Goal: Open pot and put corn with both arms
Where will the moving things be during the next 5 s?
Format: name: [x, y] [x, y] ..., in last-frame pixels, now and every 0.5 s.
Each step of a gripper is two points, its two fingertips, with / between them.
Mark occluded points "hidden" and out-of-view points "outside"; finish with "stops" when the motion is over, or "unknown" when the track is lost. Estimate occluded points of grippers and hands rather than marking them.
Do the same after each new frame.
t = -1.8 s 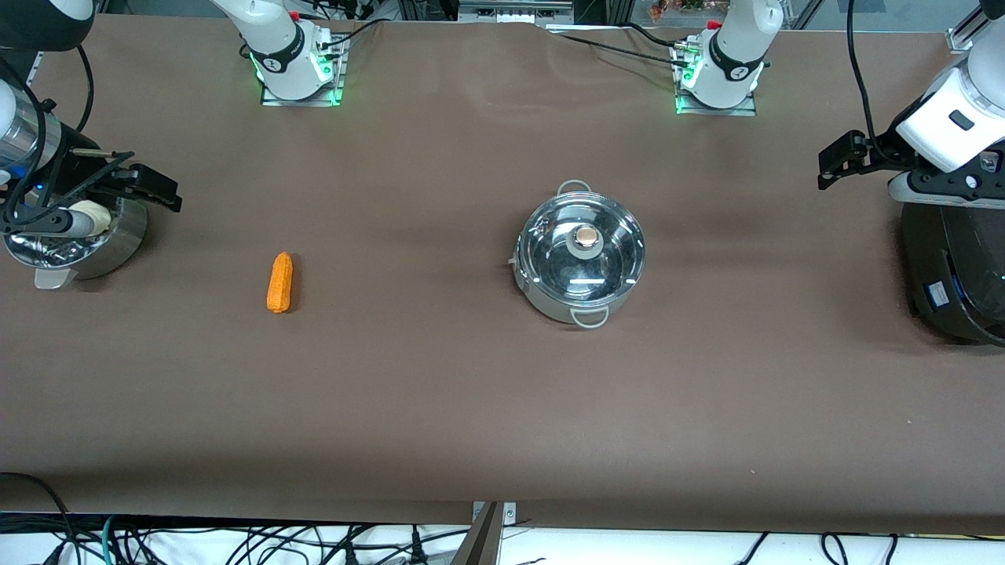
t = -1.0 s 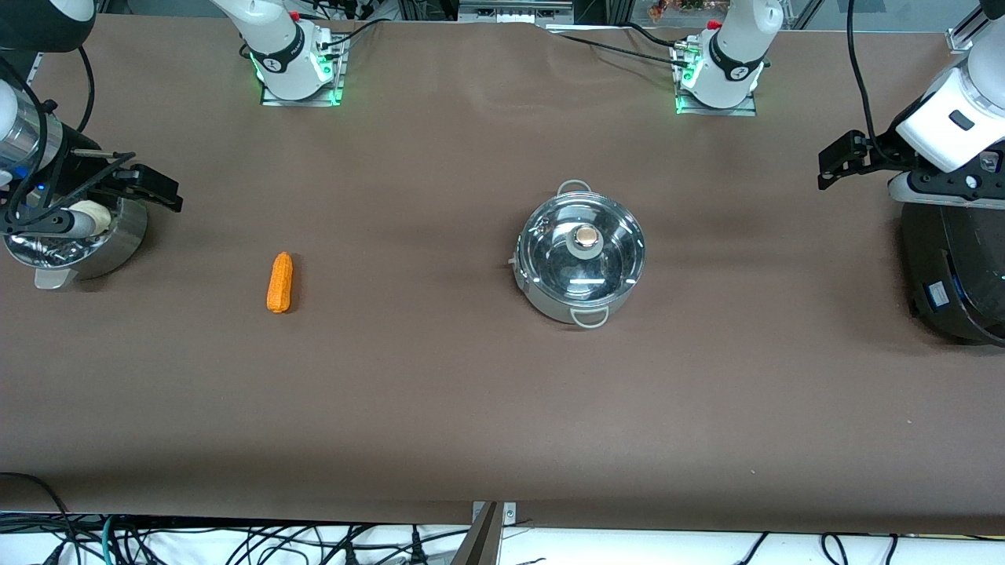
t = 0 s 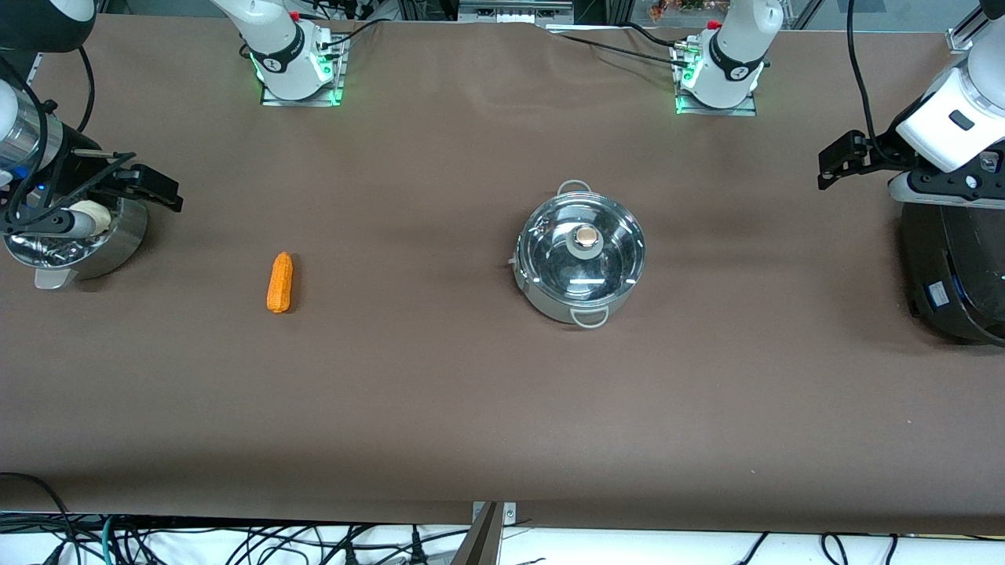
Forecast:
robot's left gripper: [822, 183]/[887, 188] [823, 183]/[887, 188] [817, 182]/[881, 188] [731, 178]/[791, 189] [624, 203]/[677, 215] [571, 229]/[619, 241] [569, 235]/[616, 247] [563, 231]/[608, 243] [570, 234]/[600, 242] [573, 235]/[596, 242] [585, 225]/[610, 232]
robot's right gripper: [119, 203]/[178, 206] [119, 203]/[178, 206] [119, 203]/[178, 206] [124, 205]/[182, 207] [125, 205]/[183, 208] [127, 206]/[185, 209] [174, 229]/[229, 229] [214, 250]/[263, 250] [245, 266]/[287, 266] [255, 280]/[294, 282] [261, 285]/[298, 288]

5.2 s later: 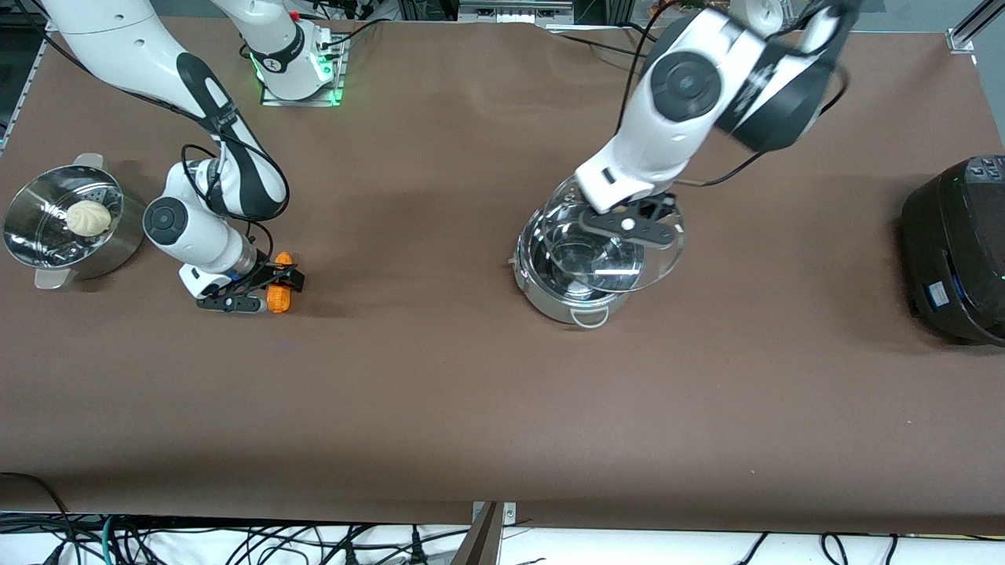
orange corn cob: [279, 282] [283, 284] [304, 277] [373, 256] [456, 248] [522, 250] [557, 255] [579, 258] [593, 266] [600, 266] [601, 265]
glass pot lid with knob: [616, 231] [703, 250] [767, 268] [769, 284] [765, 295] [761, 300] stops
robot's left gripper: [602, 212]/[629, 219] [699, 235]/[728, 243] [768, 256]/[796, 262] [774, 276]/[799, 283] [762, 285]/[785, 292] [759, 289]/[780, 295] [754, 291]/[776, 298] [762, 292]/[804, 303] [808, 262]/[862, 274] [847, 218]/[913, 229] [842, 190]/[909, 199]
robot's right gripper: [265, 285]/[298, 288] [276, 290]/[292, 291] [288, 284]/[304, 284] [348, 267]/[367, 266] [456, 246]/[475, 244] [527, 256]/[546, 251] [564, 261]/[583, 256] [570, 259]/[588, 255] [566, 262]/[595, 255] [559, 258]/[602, 247] [503, 253]/[552, 246]

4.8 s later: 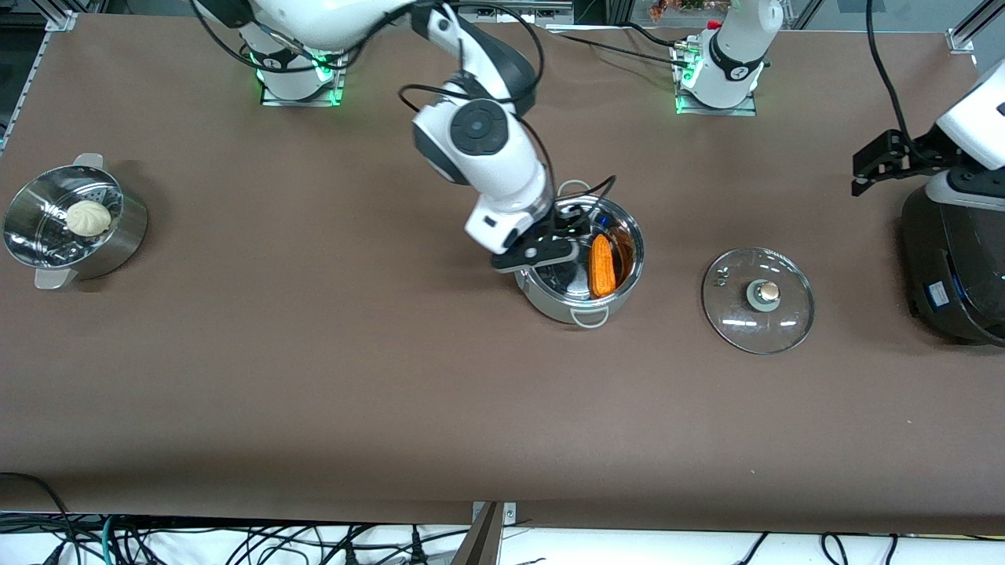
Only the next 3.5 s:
robot's left gripper: [855, 190]/[927, 200] [839, 200]/[902, 205] [824, 195]/[886, 202] stops
robot's right gripper: [529, 251]/[577, 241] [463, 261]/[513, 258] [342, 267]/[391, 268] [224, 249]/[276, 251] [122, 216]/[181, 215] [92, 204]/[155, 205] stops

